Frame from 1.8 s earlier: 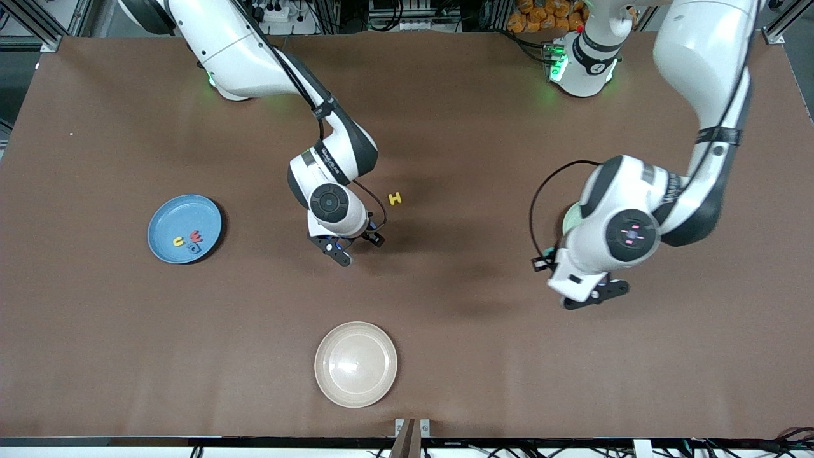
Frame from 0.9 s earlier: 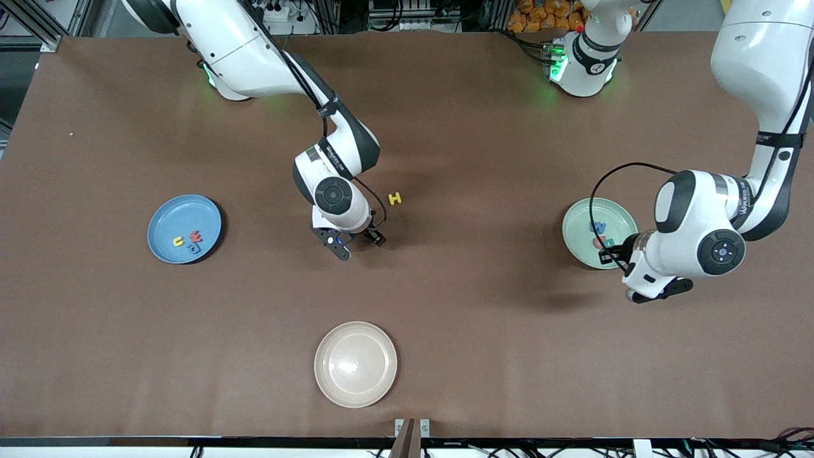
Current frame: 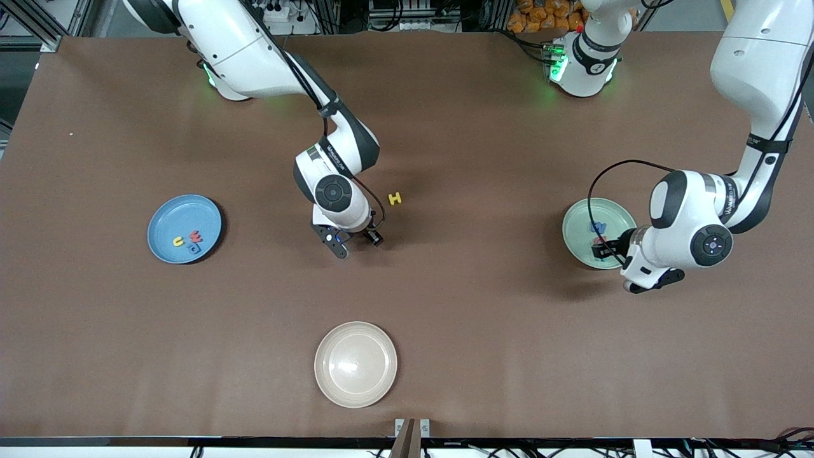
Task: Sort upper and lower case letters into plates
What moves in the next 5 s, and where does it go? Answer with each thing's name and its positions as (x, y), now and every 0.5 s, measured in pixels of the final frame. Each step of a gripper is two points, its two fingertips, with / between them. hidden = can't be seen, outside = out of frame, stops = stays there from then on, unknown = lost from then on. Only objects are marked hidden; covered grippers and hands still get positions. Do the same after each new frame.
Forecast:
blue letter m: hidden hidden hidden hidden (242, 232) (197, 229) (186, 230) stops
robot's left gripper: (597, 249)/(619, 242) (580, 254)/(615, 245) (535, 244)/(570, 232) (487, 225)/(522, 213) (425, 202)/(458, 186) (402, 218)/(431, 201) (390, 218)/(418, 203) (387, 217)/(415, 203) (386, 216)/(413, 202) (382, 211)/(410, 197) (380, 208)/(408, 194)
robot's right gripper: (360, 219)/(376, 237) (365, 225)/(373, 234) (364, 226)/(371, 233) (314, 233)/(322, 238) (230, 232)/(240, 235) (191, 227)/(201, 227) (172, 226)/(182, 225) (159, 231)/(187, 227) (141, 236)/(174, 231) (118, 221)/(155, 211) (125, 217)/(168, 208)

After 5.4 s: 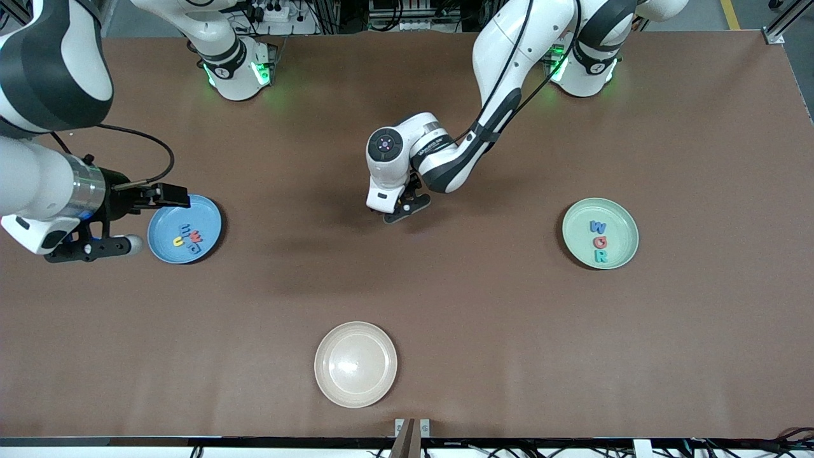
yellow letter H: hidden hidden hidden hidden hidden hidden (621, 241) (600, 245) (584, 250) stops
robot's left gripper: (381, 208)/(408, 194) (389, 205)/(399, 200) (392, 209)/(402, 204) (419, 226)/(430, 220) (500, 244)/(512, 238) (583, 254)/(596, 249) (619, 248)/(631, 243) (603, 245)/(615, 240) (597, 249)/(626, 237) (612, 263)/(645, 251) (644, 264)/(682, 252)
robot's right gripper: (142, 208)/(188, 202) (138, 205)/(185, 199) (126, 193)/(174, 188) (107, 173)/(154, 172) (103, 164)/(149, 164) (95, 160)/(142, 161) (92, 150)/(139, 150) (94, 149)/(141, 149) (95, 149)/(141, 149) (87, 150)/(136, 151) (86, 151)/(135, 152)

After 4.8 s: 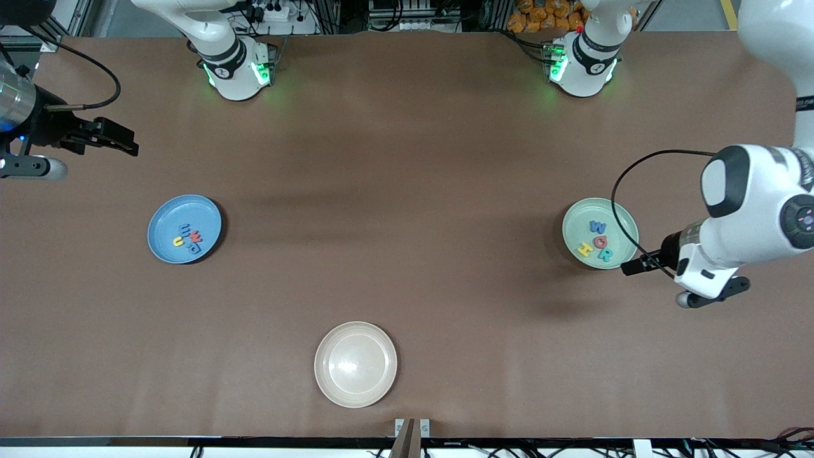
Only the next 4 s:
robot's left gripper: (626, 270)/(661, 257) (671, 249)/(713, 236) (678, 212)/(726, 200) (704, 193)/(752, 177) (711, 191)/(758, 176) (706, 192)/(753, 178) (699, 194)/(747, 183) (696, 194)/(745, 183) (702, 192)/(752, 182)

